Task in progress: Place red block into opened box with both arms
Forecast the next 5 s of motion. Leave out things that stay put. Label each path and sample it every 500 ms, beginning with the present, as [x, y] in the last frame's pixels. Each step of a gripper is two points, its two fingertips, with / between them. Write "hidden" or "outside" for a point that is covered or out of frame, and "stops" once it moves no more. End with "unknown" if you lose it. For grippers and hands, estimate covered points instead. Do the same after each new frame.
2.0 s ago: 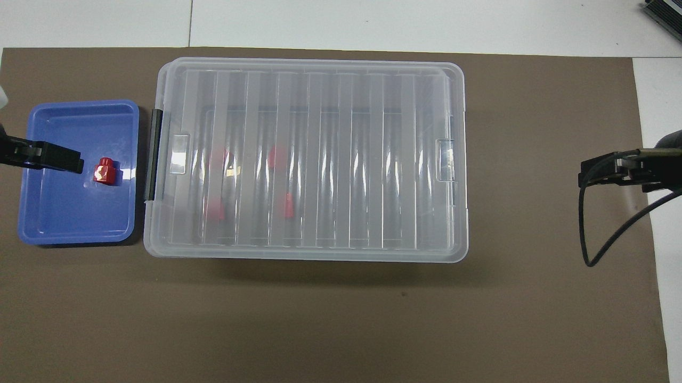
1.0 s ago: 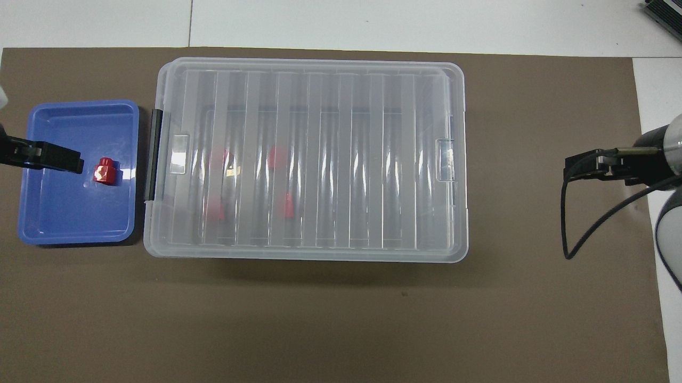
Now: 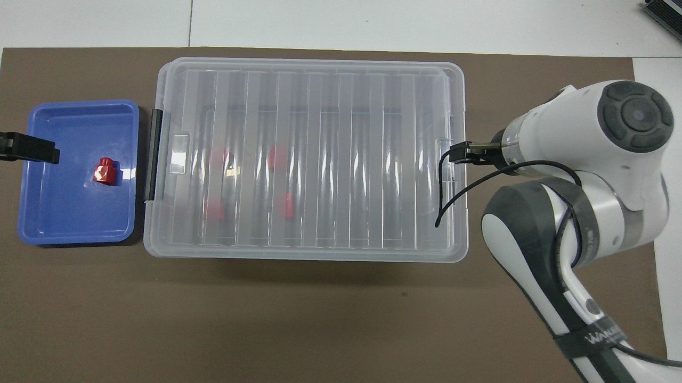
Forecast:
clear plastic box lid: [308, 160] [308, 160] [321, 160] [344, 160] [370, 160] [393, 161] [415, 161] [425, 162] stops
robot's left gripper: [50, 155]/outside [19, 154]/outside outside outside [29, 155]/outside [70, 159]/[20, 165] [89, 163]/[43, 164] [97, 161]/[56, 161] [109, 162]/[70, 162] [113, 167]/[75, 167] [116, 170]/[80, 170]
robot's right gripper: [505, 161]/[459, 158] [500, 163]/[455, 160] [514, 160]/[470, 160] [532, 156]/[488, 160] [561, 153]/[518, 161] [580, 152]/[539, 166] [597, 152]/[558, 171] [602, 153]/[565, 174] [613, 161]/[572, 179] [599, 173]/[551, 178] [592, 173]/[540, 167]

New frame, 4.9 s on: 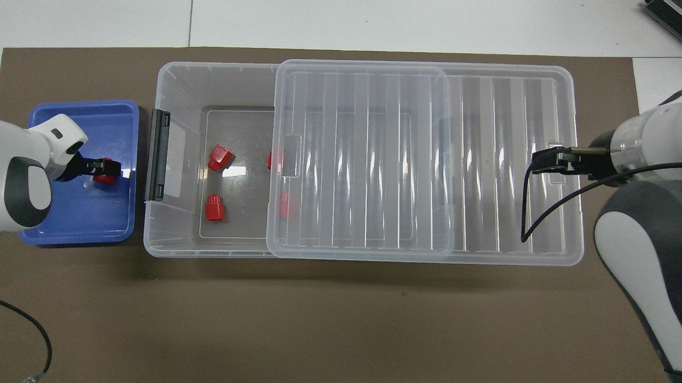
red block: [104, 171] [104, 171] [104, 171] [97, 170] [68, 159] [76, 152] [145, 134] [201, 143] [240, 174] [242, 174] [243, 183]
robot's left gripper: [116, 170]/[79, 170] [121, 172]/[86, 172] [117, 172]/[98, 172] [110, 174]/[97, 174] [68, 156]/[51, 156] [104, 151]/[85, 155] [168, 124]/[151, 132] [215, 144]/[199, 151] [250, 170]/[235, 174] [250, 170]/[236, 172] [249, 179]/[235, 181]
robot's right gripper: [587, 174]/[536, 168] [642, 170]/[582, 161] [660, 170]/[599, 159] [655, 174]/[595, 163] [655, 173]/[594, 163] [662, 174]/[600, 163] [666, 174]/[603, 163] stops

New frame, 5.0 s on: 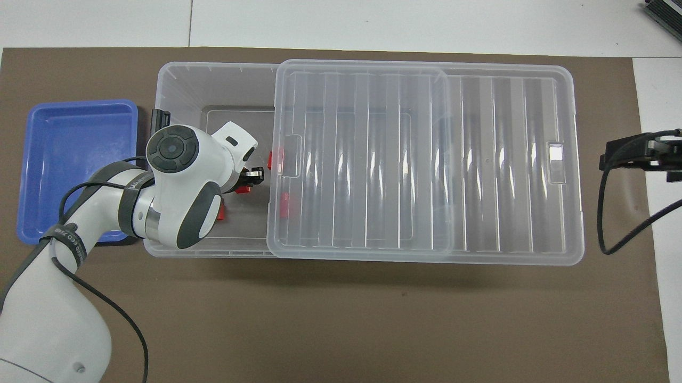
clear plastic box lid: [425, 162] [425, 162] [425, 162] [425, 162] [425, 162] [425, 162] [425, 162] [425, 162] [425, 162] [411, 161] [376, 161]
robot's left gripper: [249, 180]/[235, 181] [253, 186]/[239, 187] [257, 186]/[243, 187] [264, 186]/[236, 190] [258, 183]/[230, 187] [236, 177]/[203, 181] [164, 159]/[120, 165] [93, 152]/[36, 156] [83, 153]/[26, 157] [84, 155]/[26, 156] [62, 170]/[2, 167]
robot's right gripper: [668, 174]/[605, 163] [668, 174]/[605, 163] [668, 174]/[605, 163] [664, 175]/[601, 165] [668, 176]/[605, 165] [659, 159]/[601, 147] [655, 136]/[604, 128] [631, 128]/[595, 124] [599, 136]/[599, 136] [572, 133]/[571, 133] [526, 135]/[526, 135]

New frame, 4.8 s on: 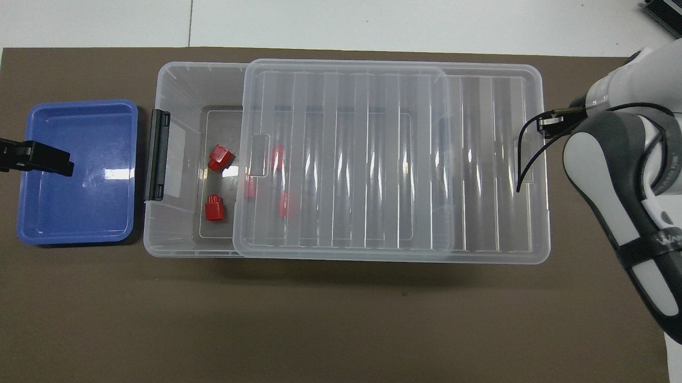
clear plastic box lid: [392, 161] [352, 161] [331, 160] [314, 160] [308, 160] stops
robot's right gripper: [545, 133]/[545, 133] [504, 138]/[504, 138] [480, 142]/[480, 142] [470, 145]/[470, 146] [470, 146]/[469, 146] [521, 135]/[508, 136] [580, 143]/[530, 138] [609, 153]/[554, 145] [638, 160]/[581, 149] [640, 182]/[582, 171] [640, 179]/[582, 169]

